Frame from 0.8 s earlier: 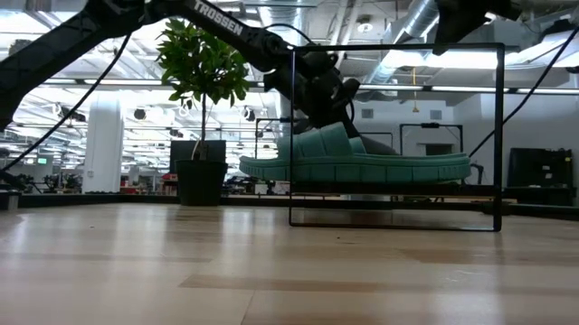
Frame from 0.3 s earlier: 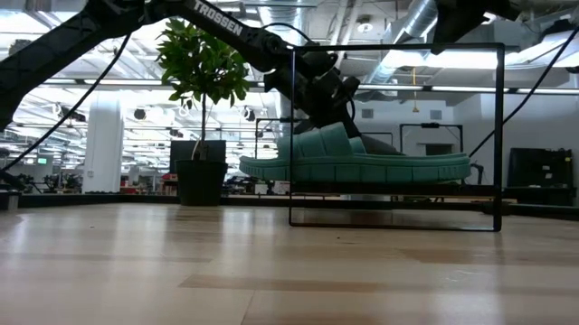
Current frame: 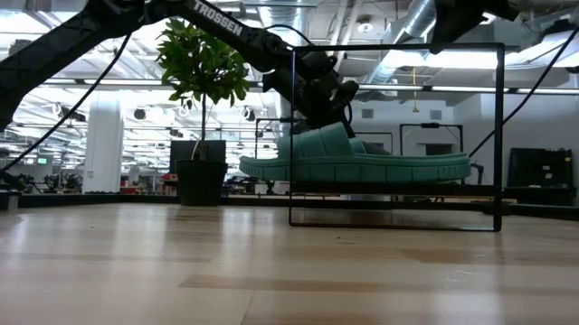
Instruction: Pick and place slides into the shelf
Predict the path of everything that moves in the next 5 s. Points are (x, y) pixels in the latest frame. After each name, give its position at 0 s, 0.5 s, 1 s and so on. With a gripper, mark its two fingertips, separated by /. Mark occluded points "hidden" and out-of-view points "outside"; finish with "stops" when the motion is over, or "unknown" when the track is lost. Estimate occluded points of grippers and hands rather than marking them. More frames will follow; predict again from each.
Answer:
robot's left gripper: (357, 140)/(356, 141) (358, 138)/(355, 142) (363, 135)/(356, 142) (356, 126)/(349, 134) (323, 32)/(322, 33) outside outside outside outside outside outside
robot's right gripper: (433, 54)/(433, 54) (430, 53)/(430, 53) (429, 52)/(429, 52) (422, 48)/(422, 48) outside outside outside outside outside outside outside

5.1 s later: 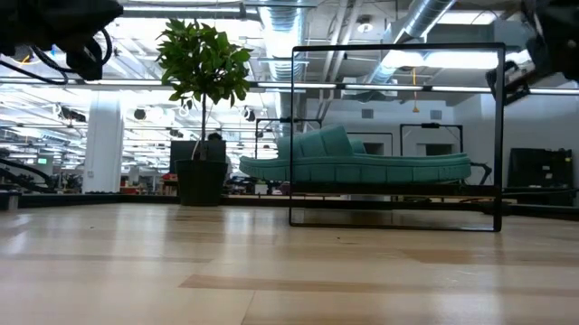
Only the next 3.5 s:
robot's left gripper: (120, 4)/(120, 4) (125, 37)/(125, 37) (121, 82)/(121, 82) stops
robot's right gripper: (551, 11)/(551, 11) (545, 27)/(545, 27) stops

